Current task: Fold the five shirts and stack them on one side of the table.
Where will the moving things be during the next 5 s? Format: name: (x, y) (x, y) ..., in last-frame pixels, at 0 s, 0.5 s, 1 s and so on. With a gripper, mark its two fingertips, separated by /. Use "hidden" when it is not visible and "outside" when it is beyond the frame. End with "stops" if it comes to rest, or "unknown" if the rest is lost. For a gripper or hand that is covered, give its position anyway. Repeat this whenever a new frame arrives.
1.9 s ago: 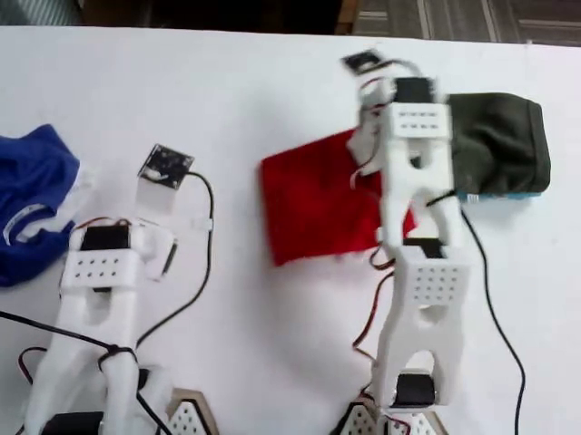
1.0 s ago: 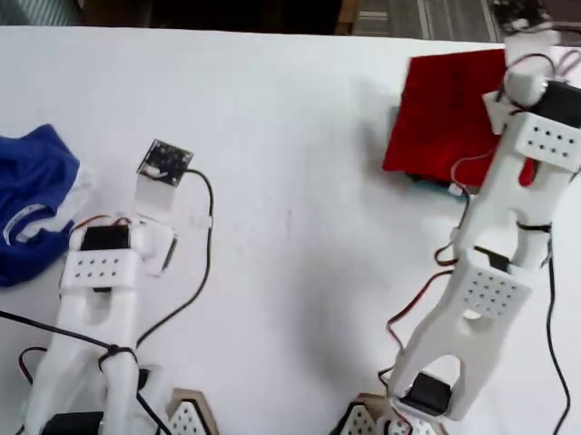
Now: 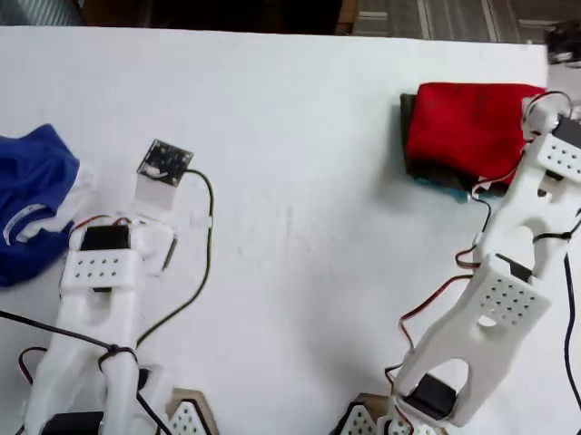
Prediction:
left gripper: (139, 268)/(148, 270) (139, 268)/(148, 270) (135, 268)/(144, 270) (128, 267)/(137, 269) (128, 266)/(137, 268) (118, 263)/(127, 265) (87, 252)/(98, 254) (34, 239)/(48, 240) (5, 235)/(24, 236) (13, 222)/(34, 224) (12, 194)/(32, 192)
right gripper: (536, 150)/(556, 149) (495, 134)/(513, 134) (427, 158)/(437, 155) (448, 174)/(457, 170) (440, 141)/(449, 138) (433, 162)/(442, 159) (448, 150)/(458, 148) (412, 244)/(421, 240) (390, 301)/(399, 296) stops

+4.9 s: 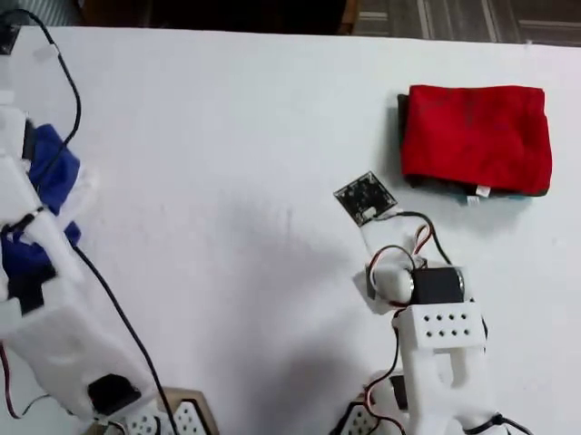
blue shirt with white print: (25, 205) (25, 205) (25, 204) (34, 201) (79, 215) (123, 229) (139, 237) (138, 238) (125, 239) stops
white shirt: (41, 208) (41, 208) (41, 208) (43, 206) (52, 206) (60, 207) (62, 207) (62, 207) (54, 208) (50, 212) (46, 217)
left gripper: (16, 190)/(38, 188) (0, 204)/(13, 201) outside outside outside (113, 216)/(122, 218) (72, 220)/(98, 214) (60, 230)/(88, 230) (38, 228)/(51, 228) (35, 222)/(44, 222) (37, 216)/(46, 216)
right gripper: (390, 300)/(399, 295) (390, 300)/(399, 295) (390, 300)/(399, 295) (392, 299)/(400, 294) (400, 294)/(409, 290) (409, 289)/(418, 285) (402, 289)/(411, 285) (384, 288)/(393, 283) stops

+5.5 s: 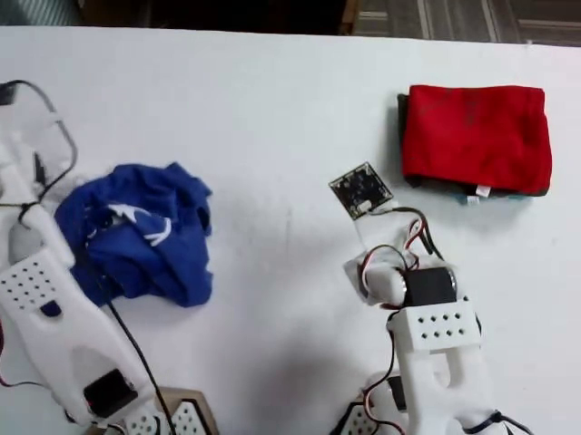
blue shirt with white print: (128, 238) (89, 246) (69, 256) (68, 256) (68, 256) (82, 252) (148, 238) (240, 241) (273, 250) stops
white shirt: (43, 221) (20, 233) hidden hidden hidden hidden (31, 258) stops
left gripper: (39, 210)/(48, 210) outside outside outside outside outside outside outside (50, 228)/(94, 227) (23, 245)/(56, 234) outside
right gripper: (379, 288)/(389, 283) (379, 285)/(389, 279) (315, 286)/(329, 271) (210, 289)/(226, 262) (158, 315)/(171, 289) (178, 276)/(183, 269) (269, 189)/(277, 183) (368, 222)/(376, 216) (407, 243)/(432, 233) (313, 285)/(334, 265) (224, 340)/(236, 313)

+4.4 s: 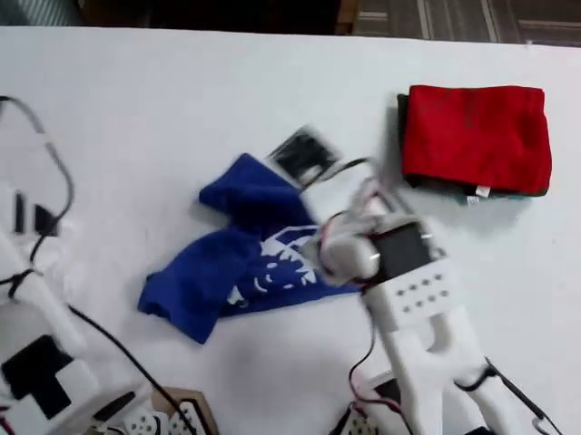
left gripper: (23, 245)/(56, 234) outside outside outside outside outside outside outside outside (27, 274)/(73, 269) (125, 264)/(168, 270)
right gripper: (334, 272)/(358, 254) (229, 337)/(241, 311) (203, 350)/(213, 322) (196, 345)/(206, 318) (189, 345)/(200, 320) (184, 348)/(192, 327) (191, 338)/(195, 327) (199, 322)/(205, 311) (211, 311)/(222, 291) (257, 262)/(276, 245) (357, 234)/(383, 224)

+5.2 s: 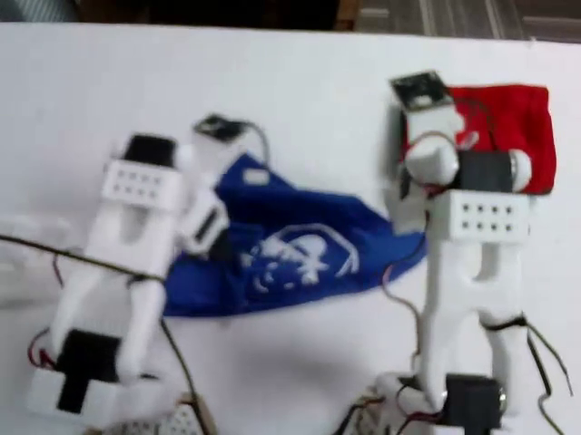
blue shirt with white print: (278, 250) (278, 250) (277, 250) (277, 249) (276, 248) (274, 248) (269, 248) (262, 249) stops
left gripper: (191, 257)/(231, 270) (217, 276)/(248, 294) (225, 285)/(246, 301) (220, 288)/(232, 296) (220, 287)/(228, 293) (220, 285)/(227, 290) (206, 272)/(214, 277) (184, 259)/(192, 263) (179, 267)/(187, 272) (173, 268)/(182, 276) (167, 269)/(177, 279)
right gripper: (411, 228)/(440, 222) (414, 229)/(443, 223) (414, 229)/(443, 223) (413, 229)/(442, 223) (409, 231)/(438, 224) (403, 234)/(432, 226) (399, 235)/(428, 226) (399, 233)/(428, 224) (398, 233)/(427, 224) (398, 237)/(427, 228) (398, 240)/(427, 231)

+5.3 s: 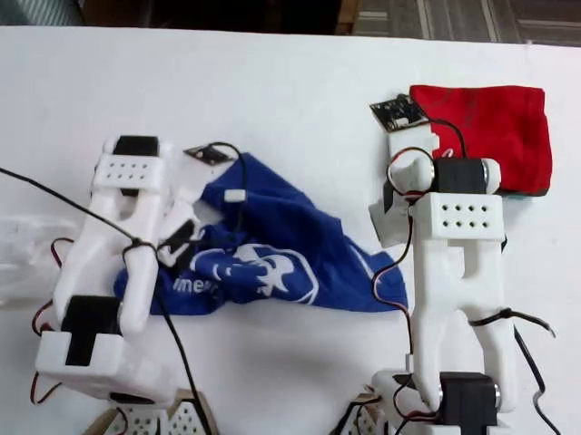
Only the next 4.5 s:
blue shirt with white print: (259, 251) (256, 251) (252, 250) (252, 250) (252, 250) (254, 249) (251, 222) (265, 206) (284, 193) (295, 186)
left gripper: (163, 270)/(174, 281) (123, 270)/(133, 277) (83, 270)/(92, 274) (83, 271)/(91, 274) (83, 271)/(91, 275) (83, 271)/(91, 275) (85, 232)/(94, 235) (68, 200)/(78, 204) (46, 172)/(58, 179) (33, 156)/(45, 163)
right gripper: (398, 242)/(427, 233) (351, 210)/(379, 200) (305, 179)/(330, 168) (257, 184)/(280, 171) (249, 194)/(260, 187) (261, 183)/(269, 179) (312, 138)/(321, 134) (363, 121)/(374, 119) (411, 112)/(425, 113) (439, 107)/(456, 109)

